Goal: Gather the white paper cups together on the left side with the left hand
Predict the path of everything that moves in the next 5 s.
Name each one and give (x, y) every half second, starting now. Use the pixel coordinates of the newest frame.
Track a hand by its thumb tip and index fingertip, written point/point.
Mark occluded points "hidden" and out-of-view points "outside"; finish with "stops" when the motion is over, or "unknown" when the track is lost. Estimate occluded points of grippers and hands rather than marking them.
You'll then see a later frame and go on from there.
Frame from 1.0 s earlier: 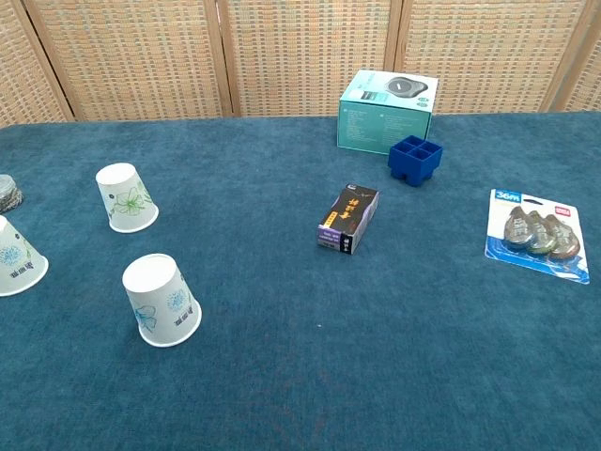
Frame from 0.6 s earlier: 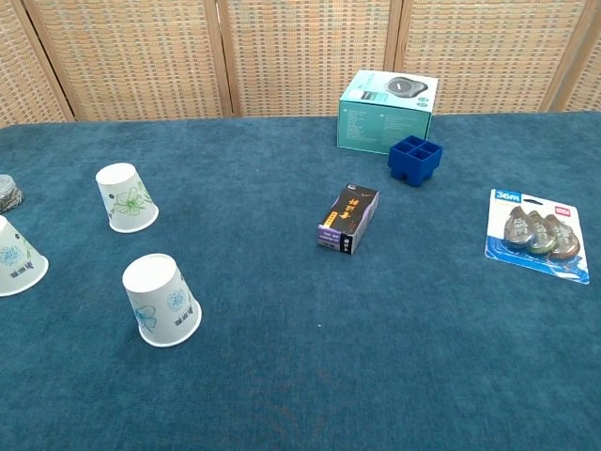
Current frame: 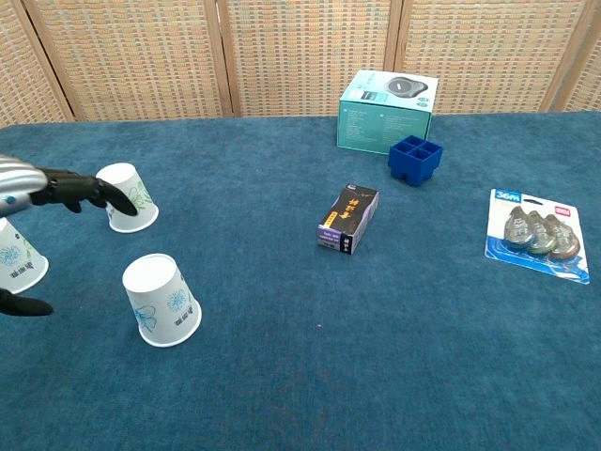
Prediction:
white paper cup with blue flowers: (161, 300) (161, 300) (161, 302) (130, 275) (66, 249) (48, 255) (54, 258) stops
white paper cup with green flowers: (127, 197) (127, 197) (127, 197) (127, 197) (127, 197) (127, 197) (127, 197) (127, 197) (127, 197) (126, 196) (93, 149)
left robot hand: (52, 310)/(136, 213) (123, 308)/(176, 246) (144, 313)/(176, 266) (113, 285)/(140, 238) (51, 256)/(71, 213) (34, 259)/(58, 209) (39, 260)/(90, 160) (54, 180)/(91, 80) (116, 201)/(144, 141) (124, 199)/(132, 162) (88, 152)/(96, 115)

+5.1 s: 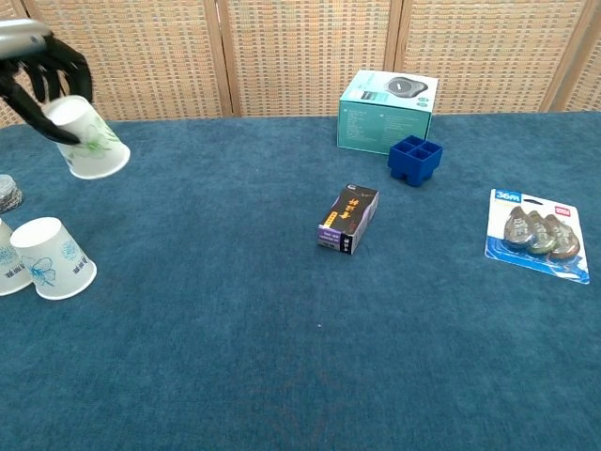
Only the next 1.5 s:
white paper cup with green flowers: (85, 138) (0, 182) (5, 215) (3, 217)

